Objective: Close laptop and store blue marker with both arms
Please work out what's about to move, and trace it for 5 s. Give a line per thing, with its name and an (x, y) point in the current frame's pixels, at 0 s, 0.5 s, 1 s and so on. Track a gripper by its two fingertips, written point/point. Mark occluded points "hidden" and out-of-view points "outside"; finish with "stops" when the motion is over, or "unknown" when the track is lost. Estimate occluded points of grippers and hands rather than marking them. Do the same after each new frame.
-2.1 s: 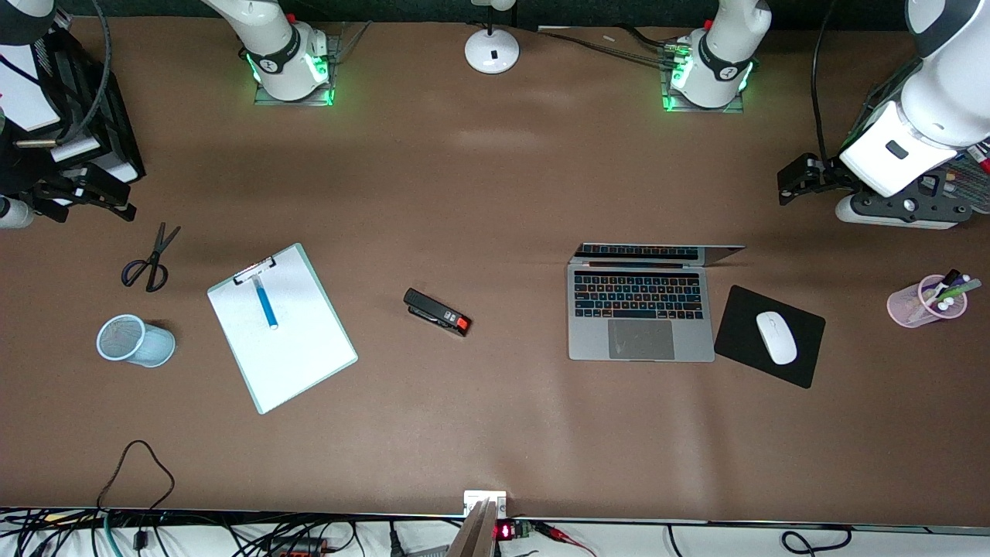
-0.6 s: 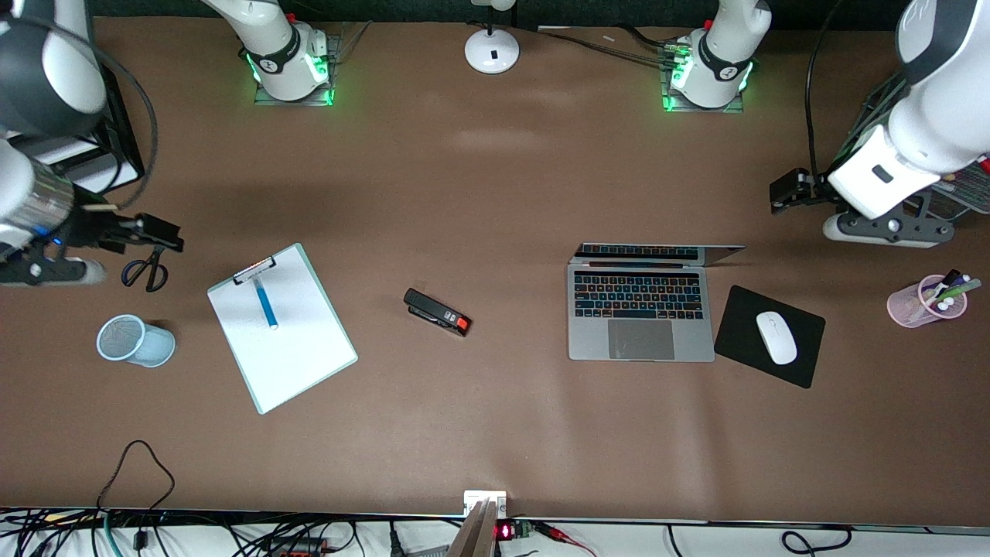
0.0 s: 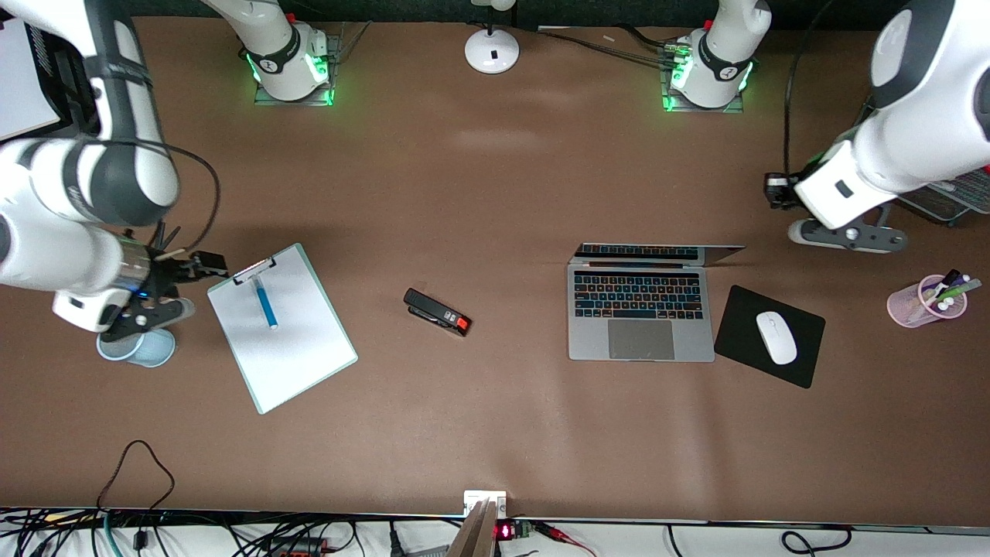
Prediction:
robot's left gripper: (772, 203)/(787, 204) (696, 185)/(698, 186) (656, 206)/(657, 206) (662, 224)/(662, 224) (662, 255)/(662, 255) (663, 279)/(663, 279) (657, 306)/(658, 306) (653, 322)/(653, 322) (638, 335)/(639, 335) (635, 338)/(636, 338) (653, 343)/(653, 343)
robot's right gripper: (176, 291)/(222, 274) (221, 313)/(263, 293) (242, 312)/(269, 297) (257, 318)/(279, 305) (260, 325)/(279, 312) (260, 328)/(279, 314) (262, 331)/(280, 318) (263, 331)/(282, 316) (264, 331)/(281, 317) (255, 331)/(272, 319) (257, 331)/(272, 319)

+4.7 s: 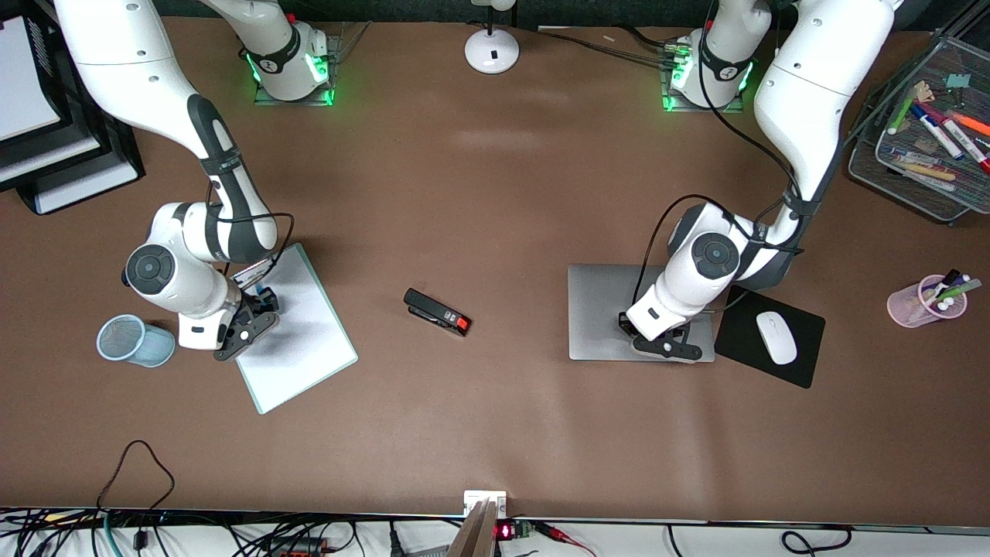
blue marker: hidden hidden hidden hidden hidden hidden hidden (186, 306) (121, 301) (83, 309) (104, 329)
robot's left gripper: (636, 338)/(637, 339) (666, 335)/(667, 335) (691, 290)/(692, 290) (717, 230)/(722, 231) (712, 213)/(756, 219) (712, 212)/(772, 220) (744, 211)/(805, 215) (794, 218)/(854, 220) (786, 189)/(848, 193) (776, 185)/(838, 190) (790, 192)/(851, 194)
robot's right gripper: (256, 331)/(272, 319) (257, 331)/(272, 319) (260, 329)/(274, 318) (263, 327)/(274, 319) (265, 326)/(273, 320) (268, 327)/(274, 322) (253, 329)/(260, 324) (208, 317)/(215, 310) (134, 311)/(140, 302) (102, 318)/(107, 308) (116, 341)/(121, 332)

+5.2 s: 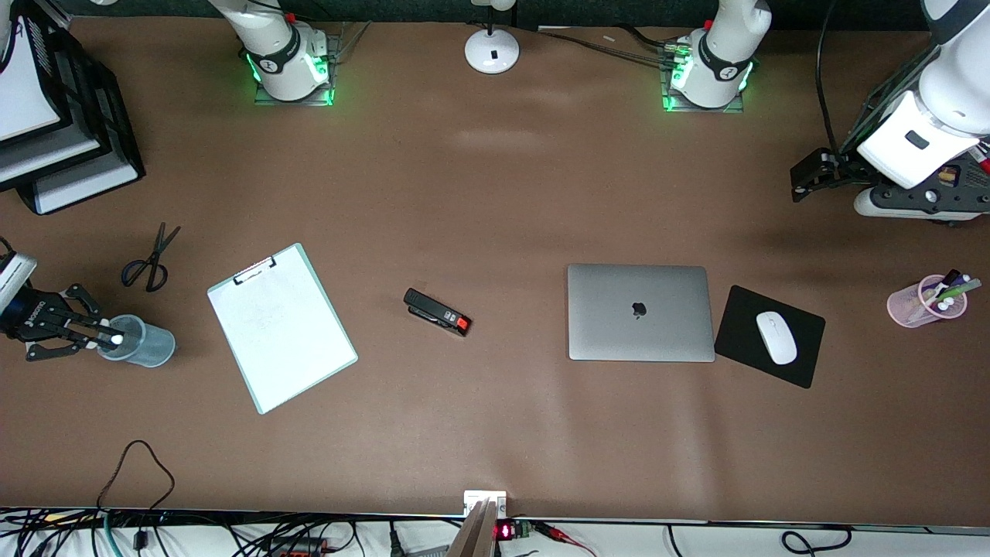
blue marker: (114, 339) (114, 327) (120, 328) (121, 328) (126, 330) (136, 336) stops
robot's right gripper: (121, 346)/(125, 337) (121, 326)/(125, 318) (129, 325)/(133, 317) (128, 325)/(132, 317) (128, 328)/(135, 313) (92, 345)/(113, 300) (105, 344)/(124, 294) (114, 335)/(144, 287) (132, 306)/(168, 266) (151, 288)/(193, 255) (170, 276)/(216, 247)

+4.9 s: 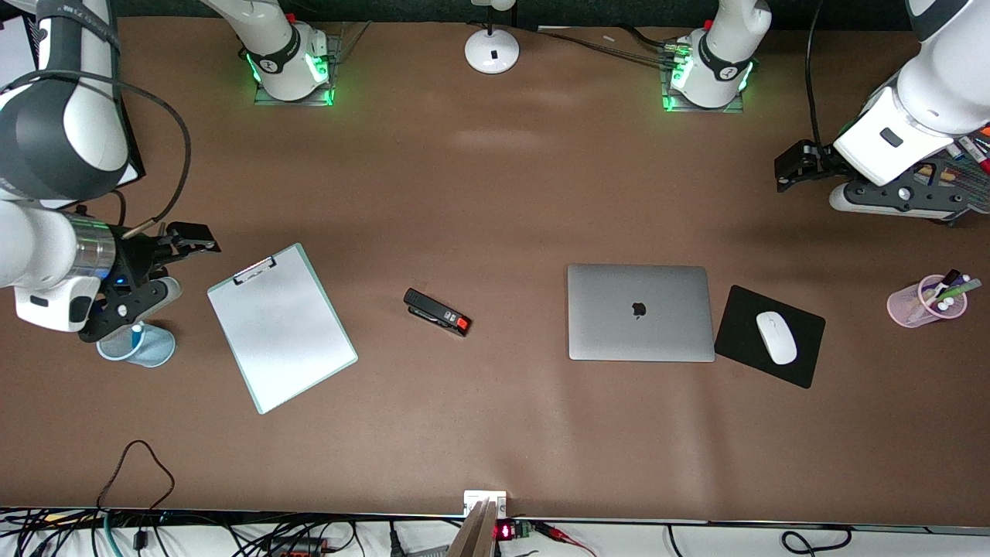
robot's right gripper: (168, 277)/(213, 249) (162, 272)/(209, 246) (144, 273)/(195, 247) (80, 252)/(144, 240) (84, 258)/(150, 247) (89, 236)/(152, 227) (84, 230)/(146, 224) (85, 228)/(147, 221) (83, 224)/(144, 219) (91, 214)/(151, 214) (91, 194)/(151, 195)

